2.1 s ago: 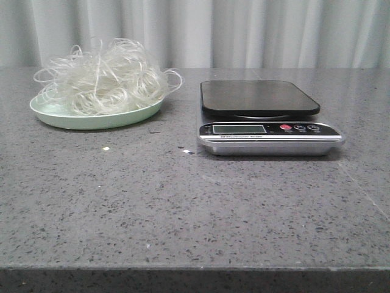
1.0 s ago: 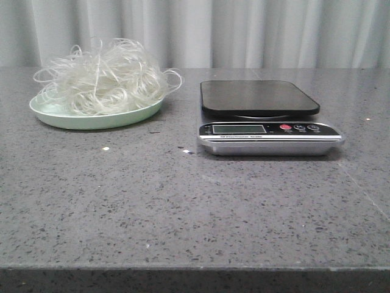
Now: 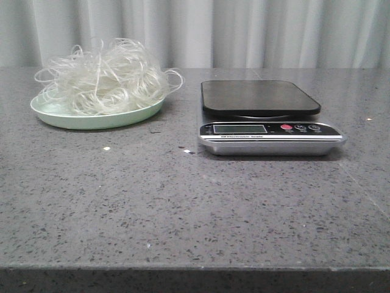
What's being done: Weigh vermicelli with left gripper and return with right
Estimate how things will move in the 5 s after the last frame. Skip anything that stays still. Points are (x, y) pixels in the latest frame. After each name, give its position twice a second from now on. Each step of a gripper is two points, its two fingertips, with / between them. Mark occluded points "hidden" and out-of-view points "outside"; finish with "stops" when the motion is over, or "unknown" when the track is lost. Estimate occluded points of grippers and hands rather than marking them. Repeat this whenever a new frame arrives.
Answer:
white vermicelli bundle: (107, 79) (107, 79) (107, 79) (108, 80) (109, 81) (109, 77) (115, 21) (205, 19) (255, 46) (254, 68) (252, 67)
left gripper: outside outside (54, 49)/(100, 47) (63, 63)/(105, 63) (77, 83)/(113, 86) (80, 79)/(110, 81) outside outside outside (224, 57)/(256, 57) (210, 56)/(264, 57)

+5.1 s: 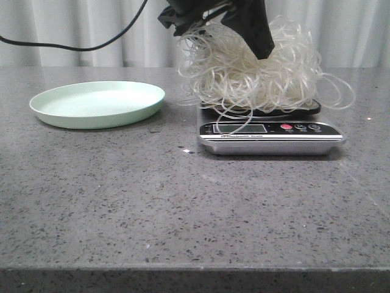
left gripper: (207, 56)/(265, 57) (171, 1)/(214, 1) outside outside outside outside outside outside outside outside outside
right gripper: outside outside outside outside outside outside outside outside (269, 0)/(323, 1) (259, 40)/(312, 39) (254, 71)/(299, 68)

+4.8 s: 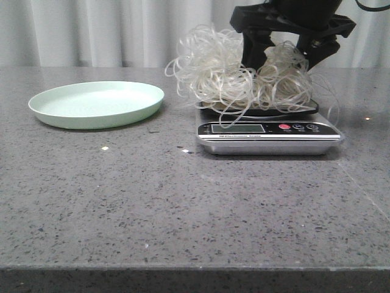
white vermicelli bundle: (245, 73) (247, 70) (249, 42) (165, 3) (86, 68) (85, 79) (85, 79) (94, 79) (97, 81) stops
right gripper: (250, 73)/(302, 70) (261, 68)/(294, 64) (266, 6)/(294, 2) outside (94, 43)/(119, 36) (96, 67)/(121, 57) (93, 66)/(125, 55) (91, 54)/(135, 48) outside outside outside

